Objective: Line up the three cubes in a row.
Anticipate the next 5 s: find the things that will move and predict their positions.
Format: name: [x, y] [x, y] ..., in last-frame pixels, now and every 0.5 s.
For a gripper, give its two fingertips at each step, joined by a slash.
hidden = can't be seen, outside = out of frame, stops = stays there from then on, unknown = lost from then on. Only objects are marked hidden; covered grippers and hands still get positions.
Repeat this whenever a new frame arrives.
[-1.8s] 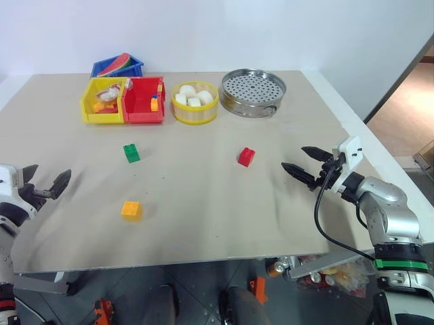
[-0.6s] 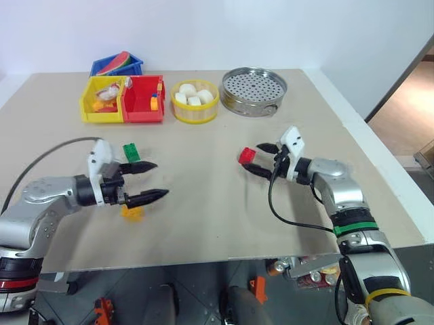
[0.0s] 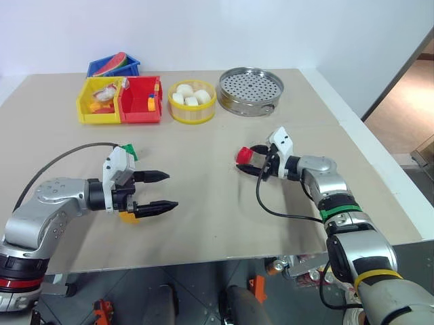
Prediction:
red cube: [245, 156] [245, 157] [236, 178] [231, 191] stops
left gripper: [170, 176]/[178, 203] [172, 174]/[182, 202] [171, 177]/[181, 206] [170, 180]/[180, 209] [154, 166]/[170, 190] [128, 141]/[152, 157] [117, 136]/[147, 143] [117, 141]/[146, 143] [119, 144]/[142, 144] [124, 145]/[140, 145] [128, 142]/[143, 144]
right gripper: [249, 148]/[236, 165] [246, 149]/[237, 160] [235, 169]/[230, 182] [228, 181]/[226, 196] [230, 170]/[227, 190] [235, 154]/[229, 180] [241, 147]/[232, 176] [245, 147]/[236, 175] [248, 147]/[238, 174] stops

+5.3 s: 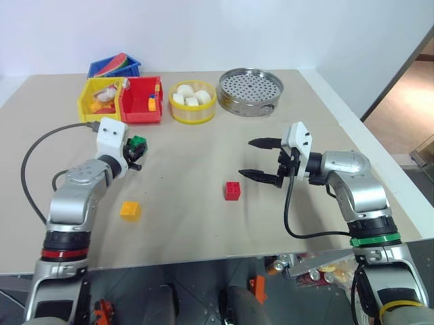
green cube: [138, 145] [181, 176] [197, 187] [203, 193] stops
left gripper: [130, 139]/[145, 144] [181, 167]/[186, 179] [198, 177]/[202, 191] [205, 183]/[208, 196] [207, 184]/[210, 197] [201, 172]/[205, 195] [171, 156]/[187, 181] [134, 168]/[162, 184] [101, 198]/[137, 201] [117, 201]/[147, 204] [124, 202]/[142, 206]
right gripper: [248, 142]/[238, 171] [246, 145]/[238, 173] [246, 152]/[241, 180] [246, 154]/[241, 182] [247, 155]/[242, 183] [248, 156]/[242, 184] [249, 157]/[243, 185] [240, 161]/[239, 192] [226, 165]/[229, 202] [227, 163]/[230, 199] [230, 163]/[232, 198]

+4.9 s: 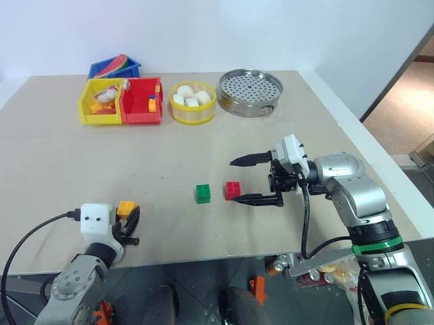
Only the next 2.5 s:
yellow cube: [127, 211] [145, 202] [155, 200] [166, 197] [168, 199] [170, 200]
left gripper: [119, 204]/[138, 207] [142, 194]/[157, 206] [155, 191]/[165, 205] [169, 188]/[175, 204] [172, 189]/[176, 210] [175, 189]/[178, 216]
right gripper: [230, 163]/[232, 199] [231, 160]/[232, 194] [233, 158]/[233, 192] [235, 156]/[235, 189] [237, 158]/[236, 191] [238, 160]/[237, 193]

